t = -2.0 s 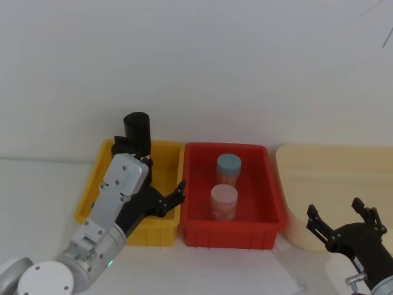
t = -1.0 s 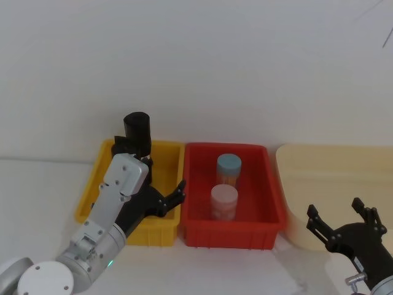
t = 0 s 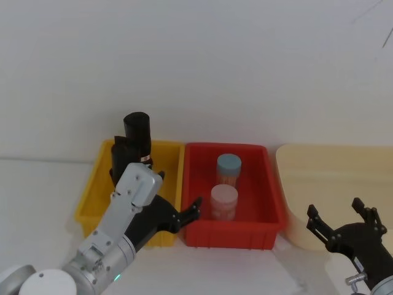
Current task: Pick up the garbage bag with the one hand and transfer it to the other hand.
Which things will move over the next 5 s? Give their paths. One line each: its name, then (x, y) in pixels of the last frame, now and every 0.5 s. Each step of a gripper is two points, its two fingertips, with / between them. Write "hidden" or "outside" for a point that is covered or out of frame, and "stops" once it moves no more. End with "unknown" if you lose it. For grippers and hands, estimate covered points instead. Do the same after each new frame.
black garbage bag roll: (127, 178) (127, 178) (127, 178) (127, 178) (127, 178) (128, 177) (129, 177) (133, 174) (143, 167) (152, 160) (161, 152)
robot's left gripper: (166, 170)/(202, 196) (151, 178)/(189, 202) (113, 167)/(154, 185) (100, 157)/(141, 173) (95, 148)/(134, 163) (106, 151)/(143, 164) (120, 158)/(154, 170) (131, 162)/(154, 171) (136, 164)/(152, 170) (152, 151)/(166, 157) (165, 139)/(179, 144)

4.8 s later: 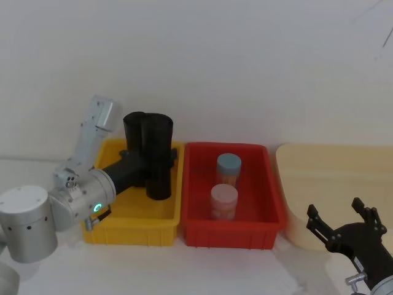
black garbage bag roll: (158, 156) (166, 146) (176, 138) (192, 139) (211, 142) (221, 138) (225, 140) (227, 140) stops
robot's left gripper: (161, 142)/(175, 148) (171, 136)/(185, 142) (182, 122)/(195, 129) (201, 128)/(213, 135) (221, 129)/(233, 137) (231, 125)/(242, 133) (237, 127)/(248, 135) stops
robot's right gripper: (310, 208)/(353, 200) (310, 208)/(353, 200) (310, 208)/(353, 200) (310, 208)/(353, 200) (310, 208)/(353, 200) (310, 208)/(353, 200) (310, 205)/(353, 196) (305, 165)/(349, 152) (277, 148)/(319, 129) (254, 144)/(294, 123) (231, 140)/(268, 116)

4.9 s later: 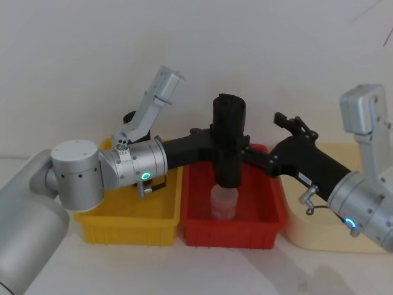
black garbage bag roll: (228, 141) (228, 141) (228, 141) (228, 141) (229, 141) (229, 141) (230, 141) (256, 134) (288, 126) (321, 118) (339, 160)
robot's left gripper: (239, 128)/(250, 136) (239, 128)/(250, 136) (239, 128)/(250, 136) (239, 128)/(250, 136) (239, 128)/(250, 136) (238, 128)/(250, 136) (237, 126)/(253, 138) (232, 123)/(257, 142) stops
robot's right gripper: (236, 140)/(274, 116) (216, 138)/(251, 112) (212, 128)/(246, 102) (205, 123)/(238, 98) (202, 122)/(231, 99) (206, 116)/(224, 103) (208, 117)/(226, 103) (218, 105)/(238, 92) (250, 81)/(272, 68) (301, 93)/(324, 82) (319, 119)/(345, 107)

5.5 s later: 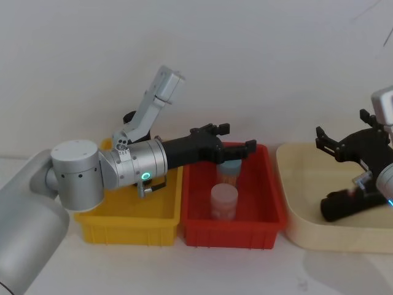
black garbage bag roll: (355, 203) (363, 212) (368, 218) (368, 218) (368, 218) (368, 218) hidden hidden (368, 218) stops
robot's left gripper: (232, 123)/(257, 142) (232, 123)/(257, 142) (217, 116)/(244, 133) (198, 106)/(227, 122) (192, 103)/(222, 119) stops
robot's right gripper: (318, 130)/(359, 113) (320, 133)/(360, 115) (320, 133)/(361, 116) (320, 135)/(361, 117) (310, 154)/(349, 135) (285, 174)/(321, 151) (256, 190)/(287, 163) (234, 199)/(261, 170) (222, 198)/(248, 171) (214, 200)/(239, 174) (209, 202)/(235, 176)

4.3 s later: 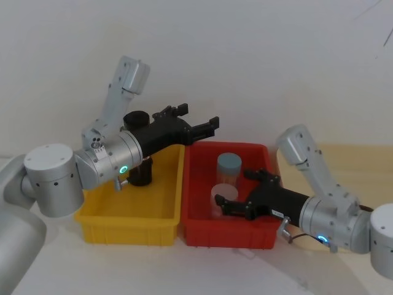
jar with pink lid: (224, 203) (224, 203) (224, 203) (225, 203) (225, 203) (226, 203) (244, 162) (287, 154) (330, 146) (318, 191) (298, 189)
robot's right gripper: (216, 199)/(242, 173) (211, 201)/(236, 175) (206, 205)/(231, 178) (205, 208)/(227, 181) (207, 205)/(223, 185) (208, 201)/(225, 181) (227, 155)/(247, 137) (277, 123)/(301, 108) (314, 135)/(339, 123) (312, 150)/(341, 135) (308, 156)/(342, 138)

